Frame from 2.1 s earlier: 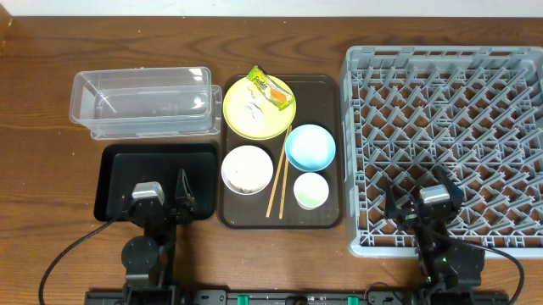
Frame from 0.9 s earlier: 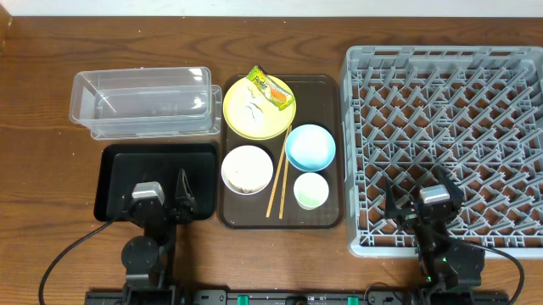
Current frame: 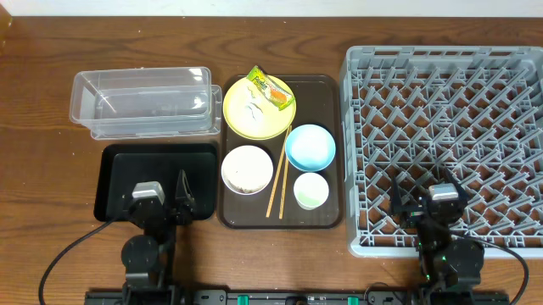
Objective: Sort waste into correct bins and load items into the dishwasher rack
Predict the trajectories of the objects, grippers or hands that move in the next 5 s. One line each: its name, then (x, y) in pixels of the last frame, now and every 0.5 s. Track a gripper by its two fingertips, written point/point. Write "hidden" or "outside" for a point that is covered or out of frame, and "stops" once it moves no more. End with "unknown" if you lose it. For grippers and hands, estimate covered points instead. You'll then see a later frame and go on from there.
crumpled white tissue: (253, 105) (253, 105) (253, 105) (253, 105) (253, 105) hidden hidden (193, 107) stops
robot's left gripper: (149, 176)/(183, 173) (151, 180)/(184, 175) (162, 170)/(196, 164) (188, 98)/(219, 95) (234, 100)/(262, 101) (243, 115)/(255, 115) (234, 89)/(235, 89) (173, 91)/(189, 81) (219, 64)/(245, 57) (254, 77)/(277, 68) (257, 88)/(277, 78)
robot's right gripper: (394, 175)/(442, 170) (399, 167)/(447, 165) (398, 162)/(445, 160) (397, 159)/(443, 158) stops

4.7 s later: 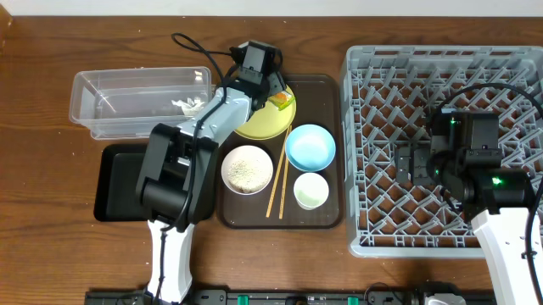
green snack wrapper: (271, 88) (271, 90) (271, 99) (199, 99) hidden hidden (152, 111) stops
pale pink bowl: (247, 169) (247, 169) (247, 169) (247, 169) (247, 169) (247, 169) (247, 169) hidden (239, 186) (218, 176) (200, 171)
robot's left gripper: (256, 85)/(278, 75) (261, 90)/(275, 83) (265, 97)/(266, 97) (180, 75)/(181, 74) (149, 99)/(166, 86) (208, 125)/(232, 123) (257, 165)/(278, 171) (261, 184)/(278, 190) (264, 195)/(266, 196) (252, 176)/(253, 176) (213, 157)/(214, 157)

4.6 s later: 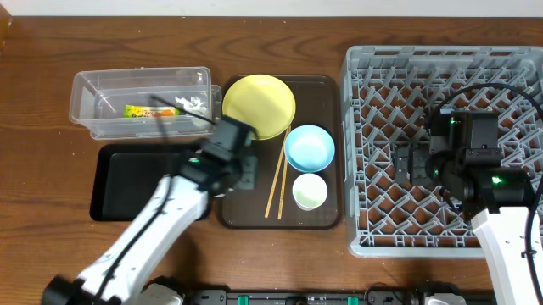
pale pink bowl: (212, 174) (197, 171) (181, 168) (165, 165) (162, 166) (155, 162) (202, 164) (235, 173) (243, 184) stops
pale green cup: (310, 191) (310, 191) (310, 191) (310, 191) (310, 191) (310, 191) (310, 191) (310, 191) (309, 190) (306, 185) (304, 180)
robot's left gripper: (242, 168)/(242, 168) (210, 157)/(210, 157) (191, 150)/(191, 149) (155, 150)/(154, 150) (149, 151)/(149, 150) (148, 149)/(147, 149) (202, 152)/(202, 152) (265, 178)/(266, 178) (262, 179)/(277, 182) (284, 172)/(301, 180) (297, 191)/(298, 192)

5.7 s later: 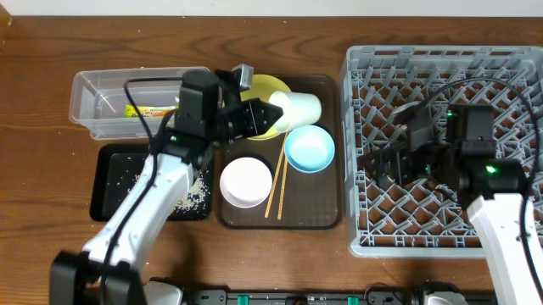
pale green cup: (294, 111) (313, 132) (318, 139) (325, 137) (352, 138) (383, 155) (415, 171) hidden hidden hidden hidden
robot's left gripper: (284, 111)/(285, 111) (305, 139)/(306, 139) (307, 143)/(308, 143) (305, 143)/(309, 139) (260, 145)/(277, 144) (217, 147)/(240, 146) (214, 147)/(237, 147) (210, 156)/(235, 155) (185, 171)/(210, 161) stops
robot's right gripper: (356, 162)/(389, 148) (317, 161)/(332, 132) (315, 157)/(320, 133) (316, 152)/(322, 134) (376, 140)/(396, 134) (441, 162)/(470, 168) (429, 170)/(454, 176) (416, 164)/(451, 174) (347, 114)/(379, 99) (302, 142)/(326, 115) (315, 146)/(322, 138)

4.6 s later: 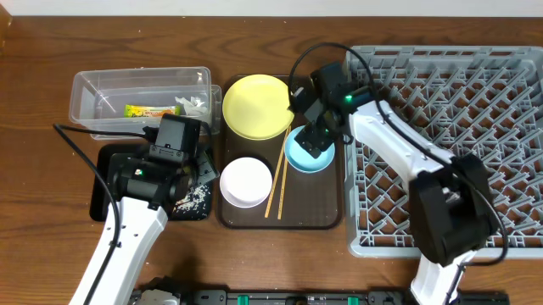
pale pink bowl: (246, 182) (246, 182) (246, 182) (246, 182) (246, 182) (246, 182) (246, 182) (246, 182) (246, 182) (249, 183) (267, 155)
light blue bowl: (309, 148) (308, 153) (307, 158) hidden (407, 59) (397, 65) (387, 71) hidden hidden (368, 102) (368, 102)
robot's left gripper: (184, 174)/(209, 162) (183, 174)/(209, 162) (183, 174)/(209, 162) (183, 174)/(209, 162) (183, 174)/(209, 162) (183, 174)/(209, 162) (182, 174)/(209, 161) (182, 175)/(209, 162) (152, 193)/(179, 174) (143, 195)/(170, 174) (143, 195)/(170, 174)
robot's right gripper: (304, 146)/(326, 122) (318, 146)/(321, 142) (325, 140)/(325, 140) (387, 49)/(387, 49) (423, 47)/(423, 47) (409, 63)/(409, 63) (385, 92)/(402, 85) (352, 92)/(384, 83) (281, 144)/(305, 131) (265, 179)/(279, 171) (284, 160)/(284, 160)

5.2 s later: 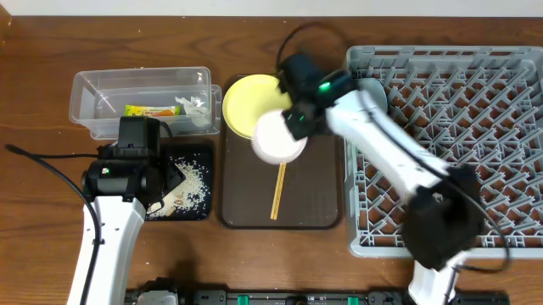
pale pink bowl: (279, 136) (389, 46) (438, 57) (449, 68) hidden (420, 103) (417, 102) (414, 102) stops
yellow plate: (259, 107) (259, 107) (259, 107) (259, 107) (259, 107) (259, 107) (259, 107) (259, 107) (280, 98) (333, 75) (386, 52)
robot's right gripper: (307, 119)/(307, 119) (440, 35)/(440, 35) (482, 50)/(482, 50) (463, 68)/(463, 68) (430, 88)/(443, 85) (376, 64)/(411, 66) (288, 84)/(316, 77) (286, 111)/(305, 108) (293, 113)/(293, 113) (321, 72)/(321, 72) (436, 40)/(436, 40)

